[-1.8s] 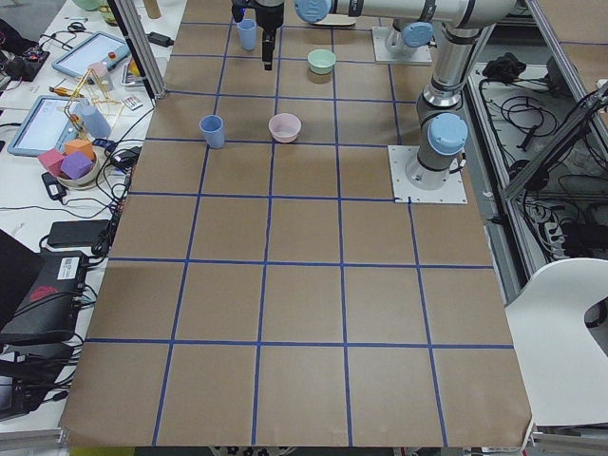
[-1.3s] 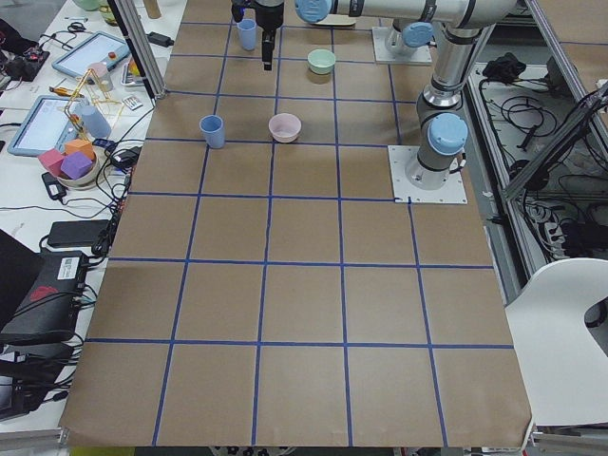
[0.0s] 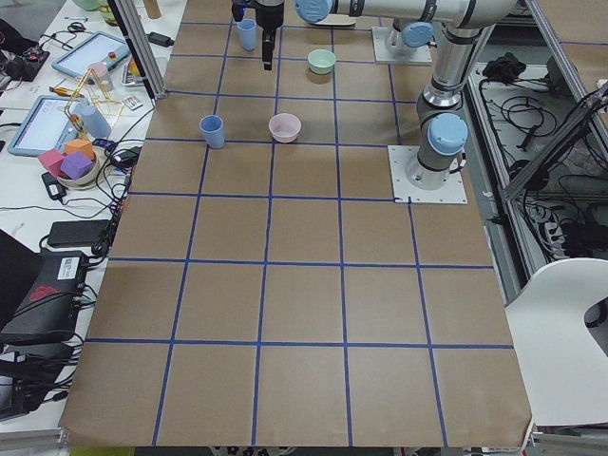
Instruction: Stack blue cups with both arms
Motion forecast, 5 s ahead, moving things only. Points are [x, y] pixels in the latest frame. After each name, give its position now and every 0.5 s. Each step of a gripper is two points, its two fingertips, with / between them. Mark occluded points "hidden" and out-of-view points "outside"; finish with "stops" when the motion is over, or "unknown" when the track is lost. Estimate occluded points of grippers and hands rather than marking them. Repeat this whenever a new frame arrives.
blue cup: [213, 131] [213, 131] [213, 131] [213, 131] [213, 131] [213, 131] [213, 131] [213, 131] [213, 131] [218, 123] [229, 106]
robot's left gripper: [268, 71]/[271, 52] [268, 71]/[271, 52] [268, 71]/[271, 52] [268, 71]/[270, 52] [264, 76]/[267, 57] [241, 90]/[243, 71] [219, 118]/[222, 100] [209, 123]/[212, 106] [210, 127]/[213, 113] [210, 124]/[211, 120] [214, 111]/[214, 110]
robot's right gripper: outside outside outside outside outside outside outside [242, 12]/[245, 1] [240, 21]/[242, 10] [249, 28]/[252, 16] [252, 32]/[254, 21]

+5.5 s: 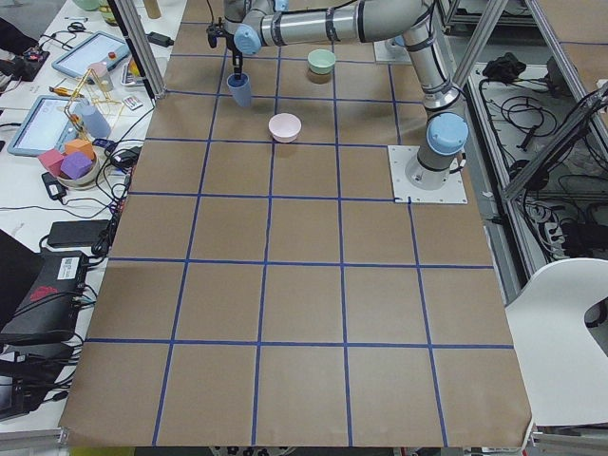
blue cup: [240, 89] [255, 86] stops
blue cup: hidden hidden hidden hidden hidden [258, 36] [259, 43] [261, 54] [262, 63] [260, 69] [258, 75]
robot's left gripper: [238, 80]/[238, 80] [255, 77]/[254, 76] [254, 79]/[253, 79] [254, 79]/[253, 79] [255, 74]/[250, 65] [269, 53]/[262, 38] [293, 66]/[290, 51] [281, 72]/[277, 54] stops
robot's right gripper: [255, 36]/[257, 28] [258, 34]/[258, 33] [256, 27]/[256, 26] [253, 19]/[253, 18] [252, 19]/[253, 18] [261, 27]/[261, 26] [265, 48]/[266, 47] [267, 56]/[267, 55] [267, 60]/[267, 59] [264, 62]/[264, 61] [264, 64]/[266, 60]

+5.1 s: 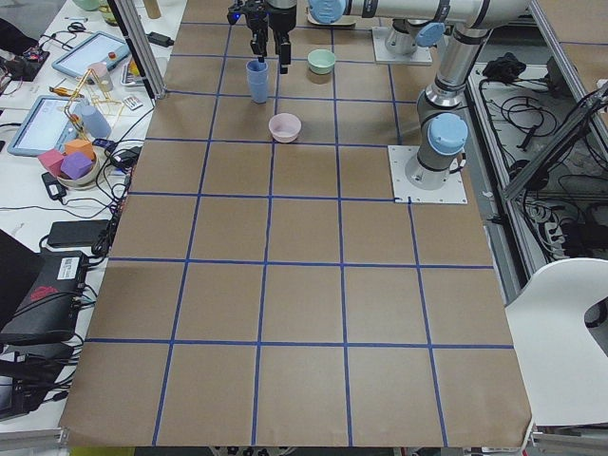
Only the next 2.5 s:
robot's right gripper: [263, 65]/[266, 59] [257, 53]/[263, 40] [265, 18]/[269, 4] outside outside outside

